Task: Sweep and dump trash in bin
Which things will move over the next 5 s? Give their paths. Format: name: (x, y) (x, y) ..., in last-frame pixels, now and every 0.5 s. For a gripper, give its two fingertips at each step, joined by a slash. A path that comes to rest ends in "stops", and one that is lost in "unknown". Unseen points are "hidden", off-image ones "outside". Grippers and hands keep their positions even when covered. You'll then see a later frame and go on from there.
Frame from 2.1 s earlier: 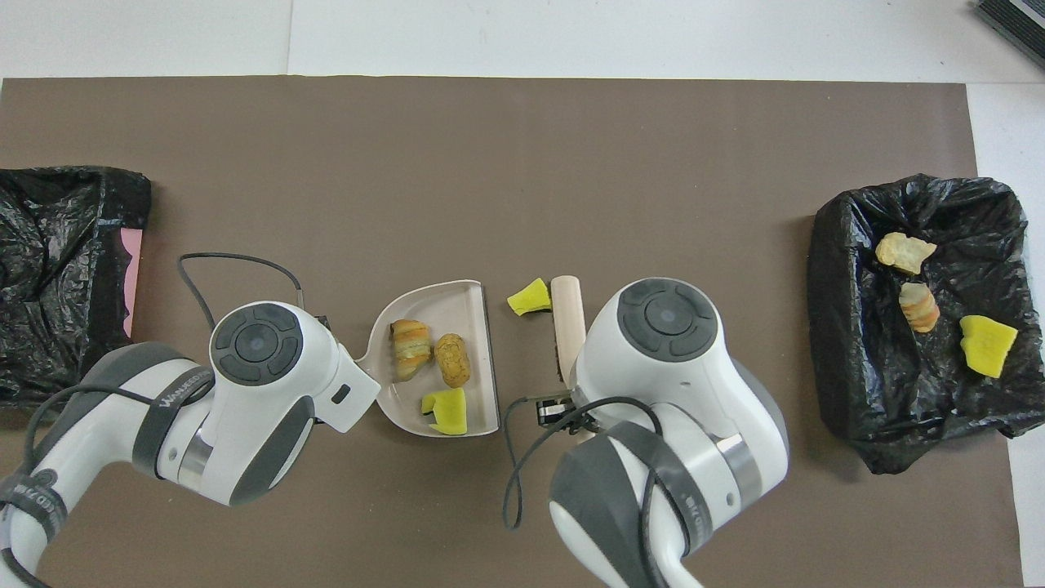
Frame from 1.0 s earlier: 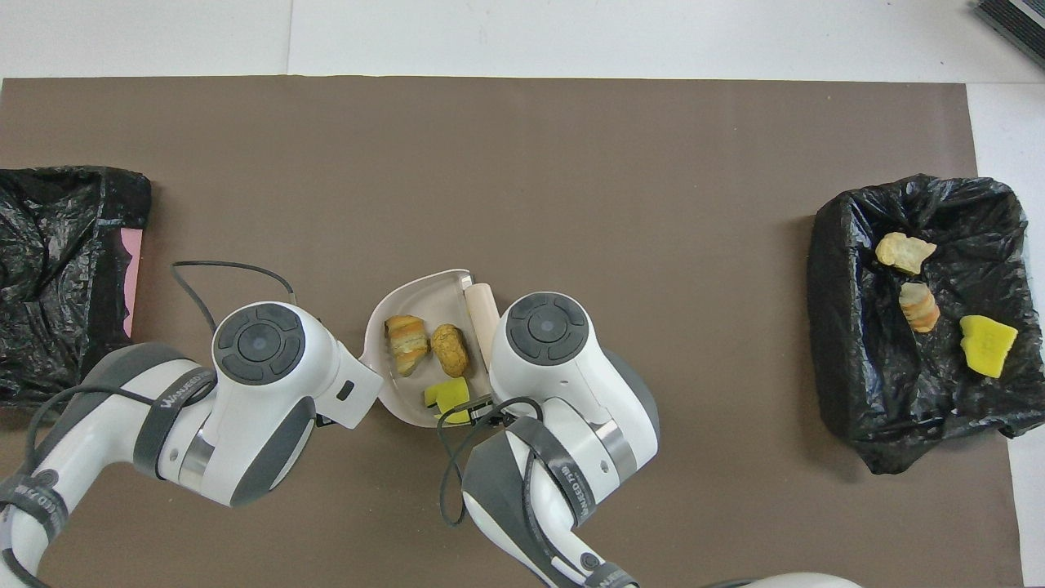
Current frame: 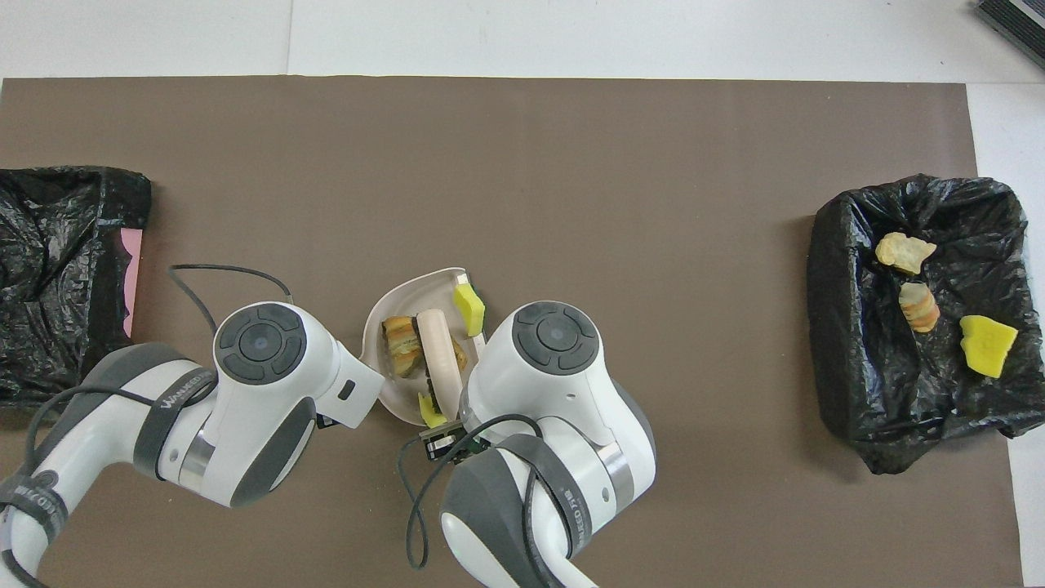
beige dustpan: (411, 351) (411, 351) (391, 343) (286, 323) (139, 300) (24, 294) hidden hidden hidden hidden (6, 240)
beige hand brush: (456, 420) (502, 408) (555, 402) (536, 427) (484, 462) (459, 475) stops
yellow-green sponge wedge: (469, 307) (467, 305) (452, 299) (353, 277) (213, 249) (78, 238) hidden hidden hidden (33, 203) (33, 203)
yellow-green sponge chunk: (438, 405) (449, 400) (426, 393) (321, 379) (179, 363) (59, 361) hidden hidden hidden (33, 348) (33, 348)
striped croissant piece: (402, 345) (402, 345) (382, 335) (280, 315) (140, 293) (18, 291) hidden hidden hidden (11, 301) (11, 301)
brown oval nugget: (446, 348) (442, 350) (423, 342) (322, 323) (182, 300) (60, 294) hidden hidden hidden (47, 274) (47, 274)
robot's left gripper: (329, 386)/(324, 365) (329, 386)/(324, 365) (316, 378)/(311, 357) (221, 347)/(219, 324) (45, 332)/(41, 306) outside outside outside outside outside outside
robot's right gripper: (477, 450)/(460, 456) (526, 446)/(508, 451) (583, 433)/(565, 438) (559, 467)/(541, 468) (476, 520)/(458, 520) (477, 509)/(451, 510) (495, 470)/(427, 470) (576, 403)/(499, 410) (720, 304)/(642, 319) (857, 258)/(772, 279) (943, 264)/(852, 274)

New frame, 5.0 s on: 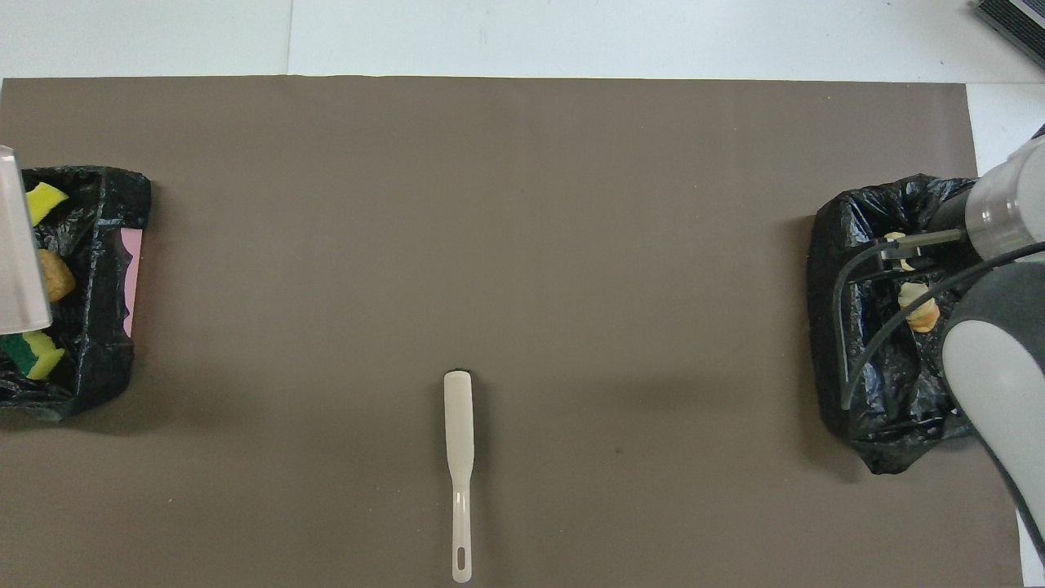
beige dustpan: (3, 242) (105, 212) (261, 191) (379, 191) (434, 192) (444, 200) (446, 211) stops
robot's left gripper: outside outside (217, 270)/(197, 257) (372, 276)/(349, 271) (429, 264)/(408, 261) (446, 269)/(426, 267) (452, 270)/(430, 270) (464, 255)/(402, 254) (316, 236)/(241, 224) (138, 258)/(47, 238) (92, 264)/outside
robot's right gripper: (939, 262)/(848, 272) (991, 279)/(899, 280) (990, 288)/(898, 289) stops

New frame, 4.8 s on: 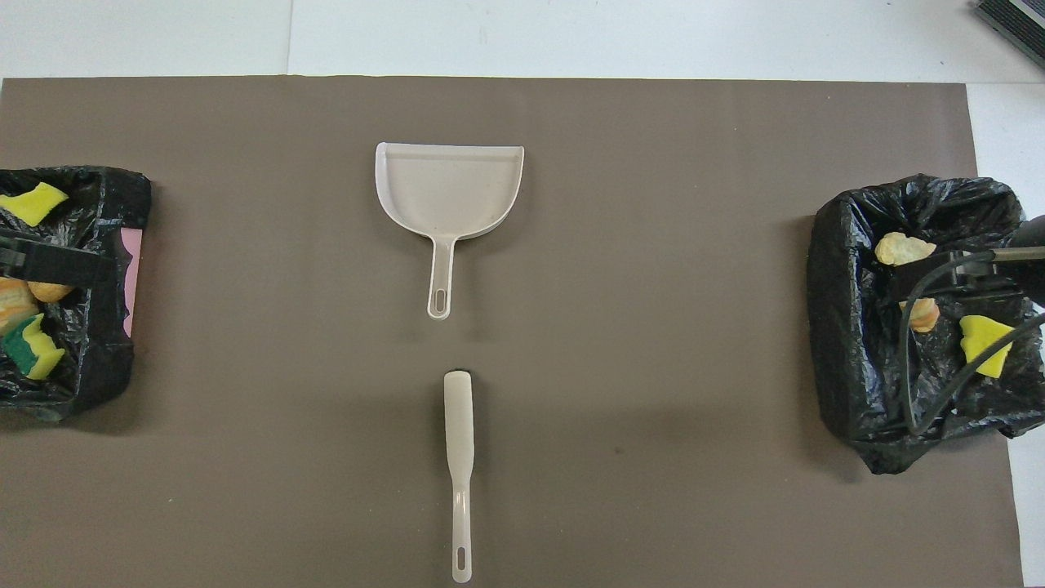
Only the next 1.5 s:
robot's left gripper: (97, 267)/outside (93, 269)/outside (96, 295)/outside (89, 306)/outside

